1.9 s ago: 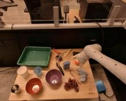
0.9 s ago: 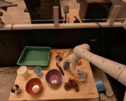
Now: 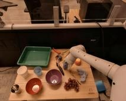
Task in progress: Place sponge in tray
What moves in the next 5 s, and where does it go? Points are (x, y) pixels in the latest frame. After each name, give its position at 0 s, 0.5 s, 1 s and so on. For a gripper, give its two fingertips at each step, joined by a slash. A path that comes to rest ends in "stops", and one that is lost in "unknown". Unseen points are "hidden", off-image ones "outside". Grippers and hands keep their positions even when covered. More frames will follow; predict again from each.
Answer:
blue sponge: (66, 65) (66, 66) (66, 63) (62, 57) (48, 56) (37, 55) (32, 56) (32, 57) (31, 61) stops
robot's right gripper: (67, 68)/(62, 62) (65, 66)/(64, 65) (65, 63)/(64, 63) (60, 57)/(60, 57) (47, 55)/(47, 55) (34, 54)/(33, 54) (32, 58)/(25, 55) (35, 59)/(23, 54) (37, 58)/(26, 53) (37, 58)/(24, 53) (36, 58)/(24, 53)

